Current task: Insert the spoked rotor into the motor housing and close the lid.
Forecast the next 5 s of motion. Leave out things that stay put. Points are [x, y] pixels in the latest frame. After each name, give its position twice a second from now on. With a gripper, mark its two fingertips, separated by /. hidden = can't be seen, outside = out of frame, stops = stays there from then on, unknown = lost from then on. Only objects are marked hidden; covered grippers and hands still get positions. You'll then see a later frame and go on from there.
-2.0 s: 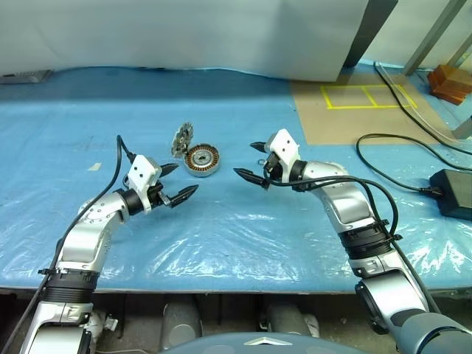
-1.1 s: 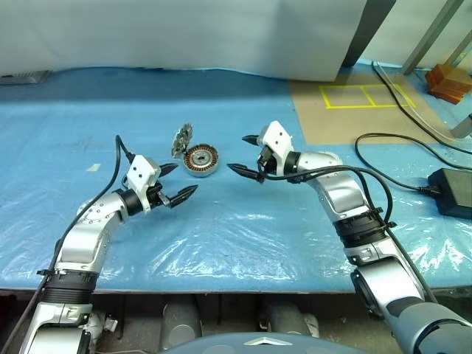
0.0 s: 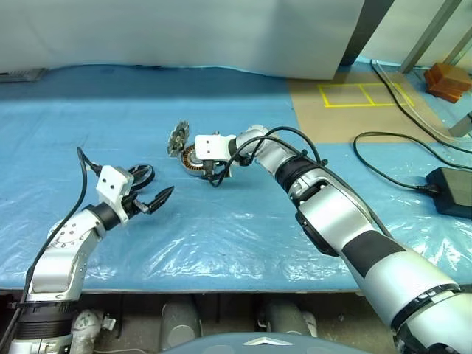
round motor housing with copper coils: [198, 160] [198, 160] [198, 160] [205, 166] [220, 180] [216, 183] [207, 181] stops
round gray motor lid: [178, 139] [179, 141] [180, 144] [188, 150] [205, 160] [202, 160] [195, 154] [198, 152] [201, 151] stops
left gripper: [150, 168]/[175, 186] [154, 169]/[178, 187] [158, 171]/[183, 188] [162, 171]/[186, 188] [165, 172]/[189, 189] [166, 175]/[189, 191] [166, 176]/[190, 192] [166, 175]/[190, 192] [167, 174]/[190, 192] [171, 168]/[193, 186] [174, 165]/[196, 184]
right gripper: [204, 143]/[199, 177] [201, 147]/[196, 177] [200, 151]/[195, 175] [206, 158]/[200, 179] [220, 171]/[215, 193] [213, 173]/[206, 194] [200, 170]/[190, 189] [213, 165]/[202, 182] [232, 158]/[219, 172] [252, 150]/[237, 159] [266, 154]/[253, 160]

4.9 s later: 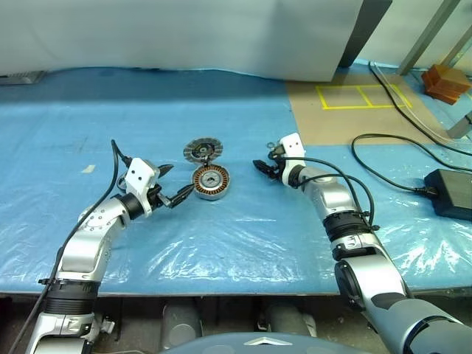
spoked rotor: [136, 180] [136, 180] [136, 180] [134, 180] [130, 182] stops
left gripper: [174, 165]/[195, 184] [176, 166]/[197, 185] [178, 166]/[199, 185] [179, 167]/[201, 187] [182, 169]/[203, 188] [184, 170]/[206, 190] [186, 171]/[207, 191] [187, 169]/[209, 190] [189, 169]/[211, 189] [190, 176]/[212, 195] [190, 173]/[213, 193]
right gripper: [265, 154]/[252, 161] [270, 152]/[258, 156] [275, 149]/[264, 152] [274, 150]/[264, 152] [269, 151]/[258, 154] [264, 152]/[254, 156] [265, 155]/[258, 159] [263, 156]/[258, 160] [260, 153]/[255, 156] [262, 153]/[257, 156] [263, 155]/[259, 158]

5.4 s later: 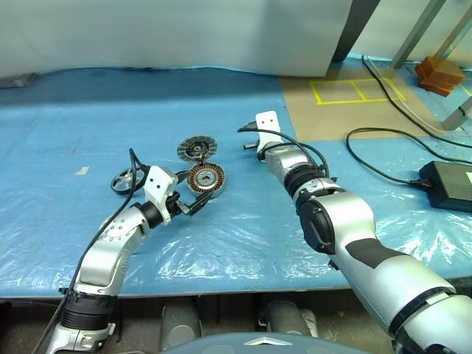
small metal ring: hidden hidden [269, 176] [268, 176] hidden hidden [265, 176] [263, 177] [259, 177] [228, 161] [206, 176]
left gripper: [191, 171]/[214, 191] [190, 172]/[213, 191] [191, 172]/[213, 192] [193, 170]/[215, 190] [192, 176]/[214, 195] [192, 175]/[214, 194] [192, 175]/[214, 194] [193, 175]/[214, 195] [189, 171]/[211, 192] [179, 190]/[195, 215] [178, 192]/[198, 215]
right gripper: [264, 157]/[260, 160] [267, 158]/[263, 160] [269, 170]/[266, 174] [265, 161]/[261, 164] [274, 162]/[260, 174] [274, 163]/[256, 177] [274, 165]/[253, 180] [270, 171]/[257, 181] [261, 173]/[255, 178] [228, 156]/[224, 164] [207, 171]/[204, 176]

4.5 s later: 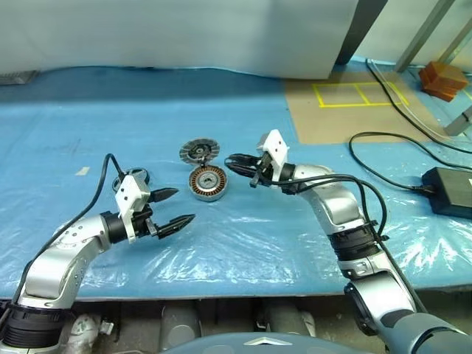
small metal ring: [228, 161] [206, 176] stops
left gripper: [179, 190]/[195, 215] [178, 192]/[198, 215] [179, 190]/[199, 213] [179, 190]/[199, 213] [178, 192]/[198, 214] [177, 192]/[197, 214] [177, 192]/[198, 213] [178, 192]/[199, 213] [168, 183]/[190, 203] [151, 168]/[174, 186] [127, 154]/[148, 174]
right gripper: [228, 156]/[224, 164] [207, 171]/[204, 176] [206, 173]/[202, 178] [205, 173]/[201, 178] [205, 172]/[201, 181] [206, 164]/[199, 179] [204, 167]/[199, 177] [203, 174]/[201, 178] [204, 174]/[201, 177] [203, 172]/[200, 176] [212, 176]/[209, 180]

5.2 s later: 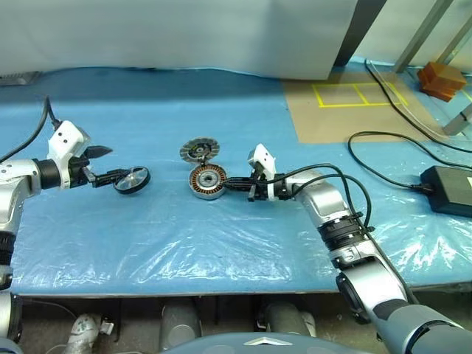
spoked rotor: [132, 180] [135, 179] [141, 182] [145, 182] [176, 186] [212, 174] [212, 174] [216, 173] [210, 178] stops
left gripper: [114, 150]/[131, 172] [133, 158]/[145, 178] [139, 170]/[150, 190] [140, 169]/[150, 187] [172, 173]/[181, 192] [207, 162]/[216, 178] [209, 160]/[217, 178] [207, 157]/[216, 176] [186, 153]/[197, 174] [183, 140]/[198, 157] [182, 125]/[199, 139]
right gripper: [223, 181]/[220, 184] [243, 182]/[240, 186] [245, 181]/[242, 184] [246, 181]/[243, 185] [260, 174]/[258, 178] [264, 181]/[261, 184] [266, 183]/[264, 186] [265, 182]/[262, 185] [254, 176]/[251, 179] [235, 167]/[232, 170] [218, 172]/[215, 176]

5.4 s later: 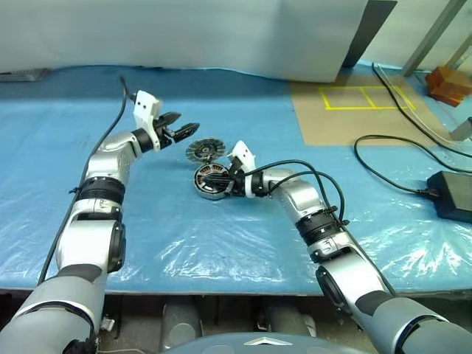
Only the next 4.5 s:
round gray motor lid: [205, 150] [207, 150] [209, 150] [212, 151] [216, 153] [219, 156] [218, 154] [217, 155] [218, 172] [218, 178]
left gripper: [181, 114]/[200, 124] [190, 113]/[208, 123] [189, 116]/[207, 127] [197, 117]/[214, 129] [211, 117]/[225, 132] [225, 118]/[237, 136] [229, 133]/[236, 154] [225, 139]/[229, 161] [225, 171]/[227, 197] [214, 207]/[212, 235]
right gripper: [205, 176]/[202, 180] [209, 177]/[206, 180] [206, 149]/[203, 152] [218, 162]/[215, 166] [234, 171]/[231, 175] [249, 180]/[246, 184] [252, 179]/[249, 182] [250, 183]/[247, 186] [252, 185]/[249, 188] [252, 160]/[249, 163]

